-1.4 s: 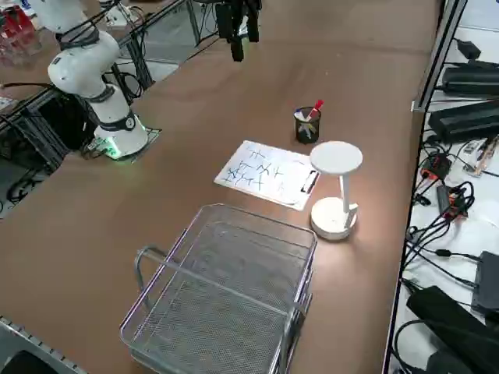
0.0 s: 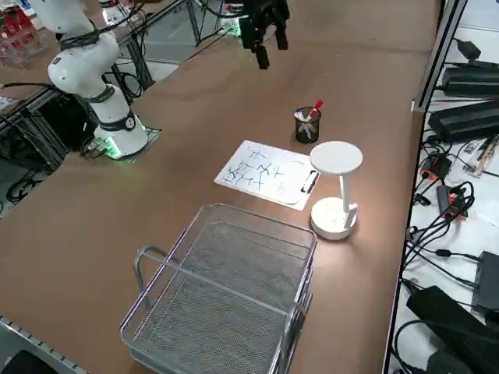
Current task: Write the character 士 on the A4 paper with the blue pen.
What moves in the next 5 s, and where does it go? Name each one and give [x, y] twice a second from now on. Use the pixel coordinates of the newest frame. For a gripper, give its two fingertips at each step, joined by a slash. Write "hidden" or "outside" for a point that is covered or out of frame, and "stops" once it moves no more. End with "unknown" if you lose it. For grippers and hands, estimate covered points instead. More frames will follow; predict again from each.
gripper: [264, 68]/[284, 50] [284, 80]/[300, 61] [290, 96]/[304, 78] [288, 110]/[300, 94] [289, 116]/[299, 103] [291, 119]/[299, 107] [292, 121]/[300, 110] [295, 121]/[303, 111] [297, 124]/[304, 114] stops

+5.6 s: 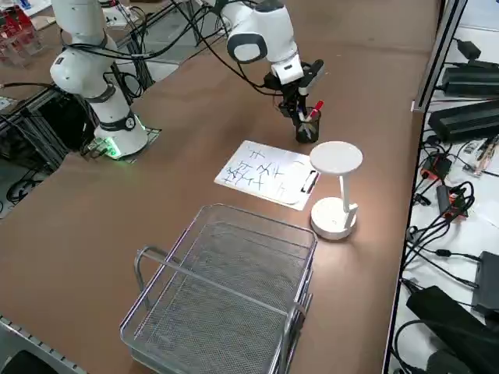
blue marker pen: [303, 123] [304, 123] [304, 123] [304, 123] [304, 123] [304, 123] [304, 123] [305, 122] [306, 119] [307, 115] [309, 111]
gripper: [298, 125]/[304, 116] [300, 123]/[306, 114] [301, 122]/[307, 114] [301, 123]/[307, 115] [301, 124]/[306, 116] [301, 124]/[306, 117] [301, 124]/[305, 118] [301, 123]/[305, 118] [303, 122]/[306, 118] [303, 121]/[306, 117] [305, 108]/[308, 105]

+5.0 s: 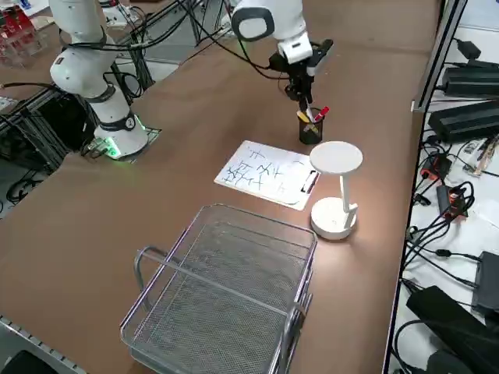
blue marker pen: [309, 111] [308, 98] [294, 115] [279, 131] [267, 148] [264, 165] [262, 170] [261, 175] [260, 179] stops
gripper: [305, 108]/[308, 105] [304, 95]/[307, 91] [287, 92]/[290, 88] [266, 121]/[270, 117] [266, 146]/[270, 142] [262, 160]/[267, 156] [260, 169]/[264, 165] [259, 172]/[263, 168] stops

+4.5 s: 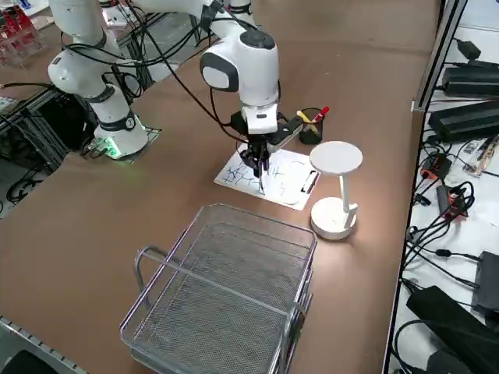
blue marker pen: [260, 180] [261, 179] [262, 178] [263, 178] [264, 176] stops
gripper: [259, 175]/[263, 171] [260, 174]/[264, 170] [260, 173]/[264, 169] [261, 172]/[265, 168] [261, 172]/[266, 168] [264, 170]/[268, 166] [266, 167]/[270, 164] [266, 166]/[271, 163] [266, 167]/[271, 163] [266, 168]/[270, 165] [264, 171]/[268, 167]

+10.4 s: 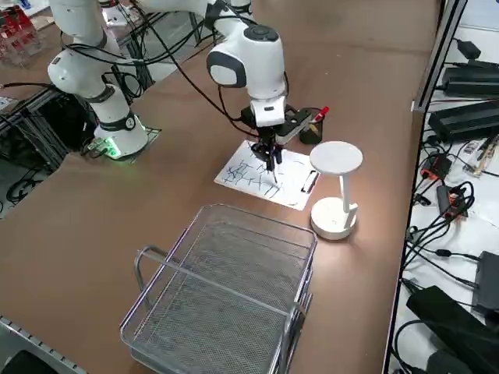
gripper: [272, 168]/[276, 164] [273, 166]/[277, 163] [275, 164]/[279, 161] [274, 161]/[278, 157] [269, 169]/[271, 164] [269, 173]/[270, 168] [270, 177]/[269, 173] [272, 176]/[271, 172] stops

